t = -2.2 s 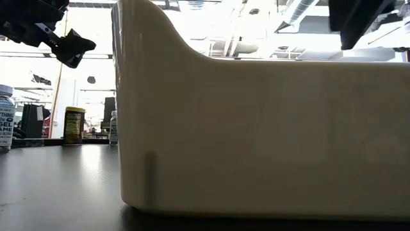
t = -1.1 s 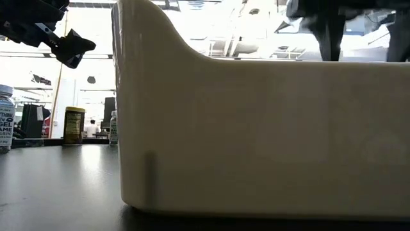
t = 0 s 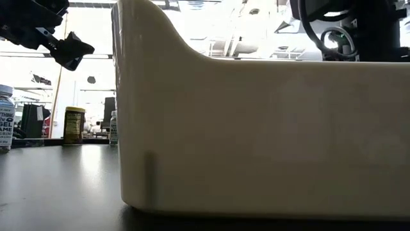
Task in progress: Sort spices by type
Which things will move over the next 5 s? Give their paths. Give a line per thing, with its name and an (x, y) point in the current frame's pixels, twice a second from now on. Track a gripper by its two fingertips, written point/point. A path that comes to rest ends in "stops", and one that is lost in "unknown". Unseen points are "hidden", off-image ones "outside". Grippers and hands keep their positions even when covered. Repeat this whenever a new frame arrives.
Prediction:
red spice tin: hidden hidden (394, 74) (316, 25) (264, 29) (224, 26) (208, 19) (207, 17) (208, 17) (203, 22) (195, 30)
left gripper: (95, 49)/(69, 4) (95, 49)/(69, 4) (97, 46)/(70, 2) (113, 43)/(98, 18) outside (197, 15)/(187, 14) (200, 19)/(191, 17) (204, 25)/(194, 22) (206, 29)/(196, 28) (201, 35)/(192, 35) (191, 42)/(182, 41)
right gripper: (346, 166)/(407, 171) (362, 173)/(407, 178) (357, 87)/(409, 87) (293, 21)/(320, 37) (254, 14)/(268, 48) (222, 7)/(228, 47) (208, 1)/(211, 40) (205, 0)/(208, 38) (205, 0)/(208, 38) (213, 6)/(218, 42) (225, 15)/(236, 50)

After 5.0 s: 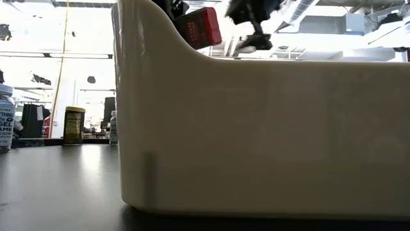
red spice tin: (195, 30) (197, 31) (209, 22) (218, 16) (221, 13) (224, 10) (233, 13) (244, 20) (256, 27) (263, 53) hidden
left gripper: (191, 42)/(182, 41) (196, 39)/(191, 40) (206, 36)/(204, 28) (212, 32)/(213, 19) (215, 28)/(217, 14) (217, 24)/(220, 10) (207, 20)/(208, 6) (190, 15)/(187, 3) (173, 10)/(166, 1) (153, 21)/(145, 5) (144, 31)/(137, 10)
right gripper: (225, 15)/(236, 50) (279, 29)/(299, 37) (271, 18)/(283, 14) (262, 10)/(269, 1) (251, 6)/(256, 5) (239, 2)/(243, 9) (240, 3)/(245, 14) (250, 9)/(257, 20) (259, 15)/(268, 26) (263, 44)/(273, 48) (264, 75)/(274, 77)

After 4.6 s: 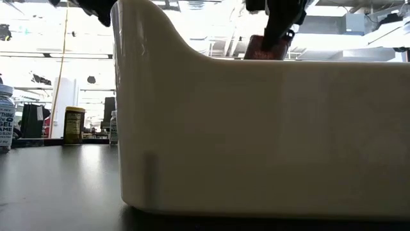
left gripper: (147, 26)/(141, 6) (143, 33)/(136, 11) (141, 35)/(135, 13) stops
right gripper: (264, 50)/(274, 53) (264, 81)/(274, 83) (262, 103)/(273, 105) (263, 114)/(273, 115) (264, 119)/(274, 121) (264, 123)/(274, 124) stops

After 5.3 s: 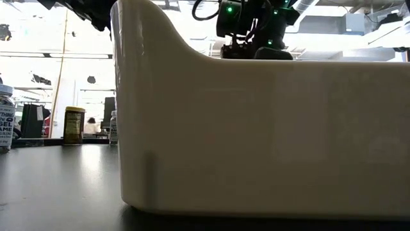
right gripper: (259, 121)/(270, 123) (259, 121)/(270, 123) (259, 121)/(270, 123) (259, 121)/(270, 123) (260, 121)/(270, 123) (262, 121)/(272, 123) (264, 112)/(275, 113) (266, 102)/(276, 104) (267, 94)/(277, 96) (267, 90)/(277, 92) (266, 96)/(277, 98)

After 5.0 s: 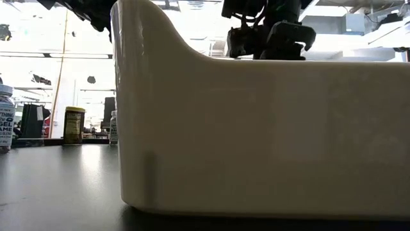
left gripper: (141, 35)/(135, 13) (141, 35)/(135, 13) (141, 35)/(135, 13) (142, 38)/(136, 15) (142, 46)/(138, 25) (139, 56)/(139, 38) (136, 63)/(140, 47) (134, 76)/(143, 65) (131, 94)/(145, 90) (128, 106)/(147, 105) (124, 113)/(143, 113)
right gripper: (266, 96)/(277, 98) (265, 101)/(279, 103) (270, 72)/(278, 74) (298, 62)/(302, 69) (318, 60)/(320, 70) (302, 52)/(305, 65) (286, 55)/(296, 65) (284, 59)/(299, 67) (284, 62)/(300, 69) (287, 69)/(305, 76) (287, 69)/(305, 76)

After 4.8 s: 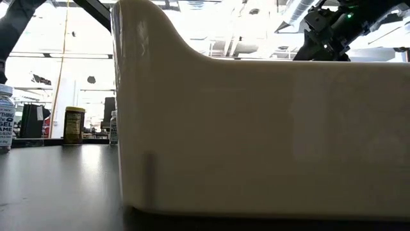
left gripper: (126, 112)/(145, 112) (121, 116)/(139, 116) (120, 118)/(137, 118) (119, 119)/(135, 119) (119, 120)/(135, 120) (118, 119)/(134, 119) (117, 121)/(133, 121) (117, 122)/(131, 122) (112, 128)/(124, 128) (114, 129)/(120, 128) (115, 125)/(121, 124)

